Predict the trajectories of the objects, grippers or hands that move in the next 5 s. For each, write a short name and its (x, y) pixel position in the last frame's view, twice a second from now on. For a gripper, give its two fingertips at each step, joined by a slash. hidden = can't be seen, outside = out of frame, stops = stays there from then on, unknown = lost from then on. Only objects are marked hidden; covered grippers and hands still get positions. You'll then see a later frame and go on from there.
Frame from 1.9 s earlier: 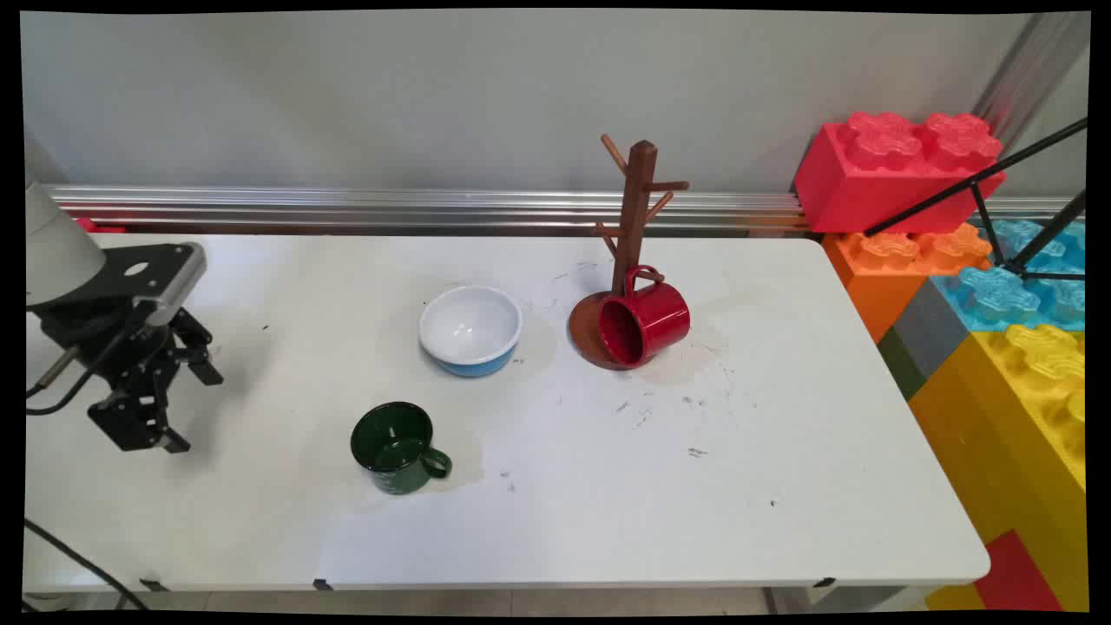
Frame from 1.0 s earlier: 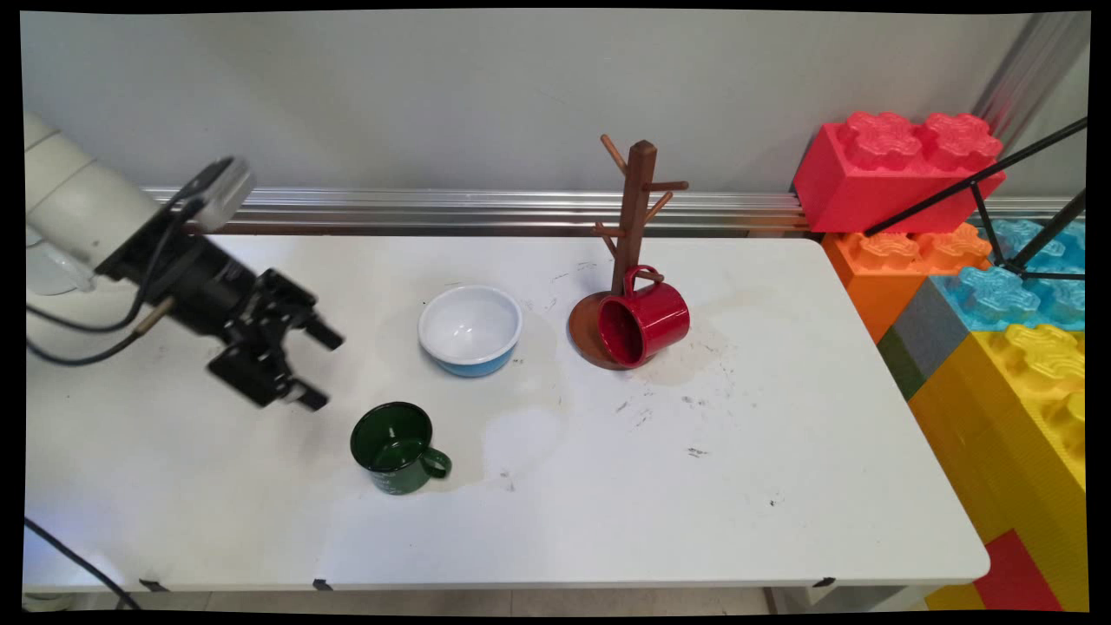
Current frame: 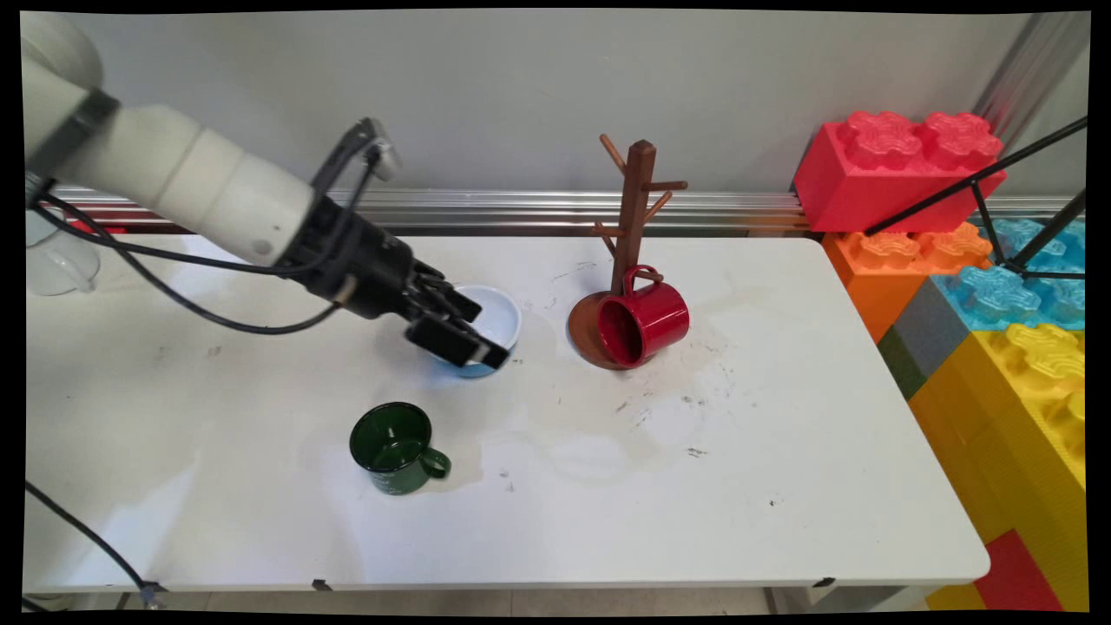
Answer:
robot gripper: (502, 359)/(477, 312) (554, 362)/(523, 320) (606, 365)/(568, 328) (640, 365)/(597, 330) (658, 366)/(613, 331) (671, 368)/(624, 333) (679, 363)/(632, 330) (686, 356)/(638, 324) (687, 350)/(639, 320) (668, 341)/(650, 329) (666, 339)/(655, 332)

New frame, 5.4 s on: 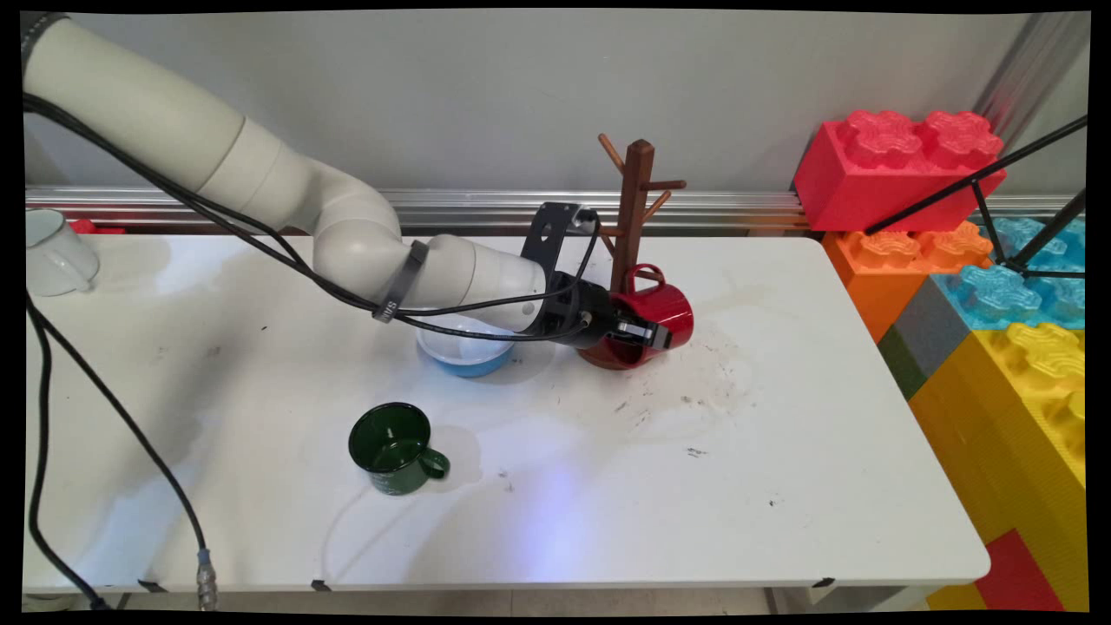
red mug: (649, 323) (661, 330) (674, 338) (670, 339) (662, 339) (646, 332) (628, 326) (606, 331) (580, 350) (555, 372) (531, 401)
robot gripper: (668, 340)/(658, 333) (681, 348)/(671, 341) (694, 355)/(684, 348) (689, 358)/(679, 352) (680, 361)/(669, 354) (662, 359)/(653, 352) (642, 359)/(634, 352) (619, 368)/(613, 359) (596, 386)/(591, 376) (572, 408)/(570, 397) (548, 433)/(547, 422)

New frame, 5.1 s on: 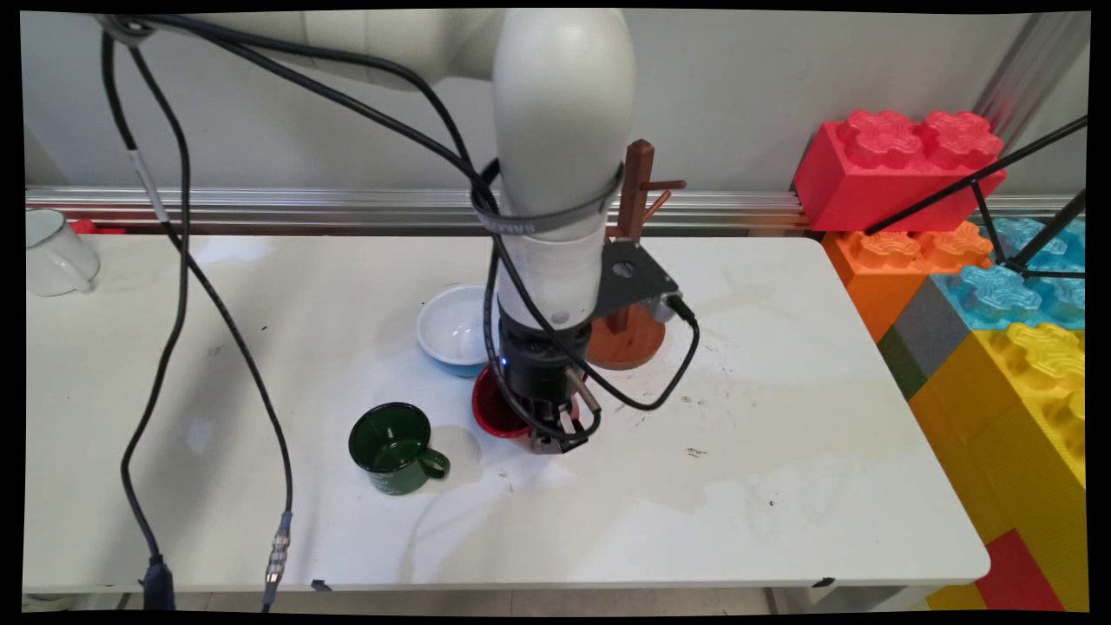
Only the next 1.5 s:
red mug: (524, 408) (520, 425) (518, 436) (520, 439)
robot gripper: (542, 439)/(542, 429) (536, 457)/(537, 445) (536, 468)/(538, 454) (538, 472)/(542, 449)

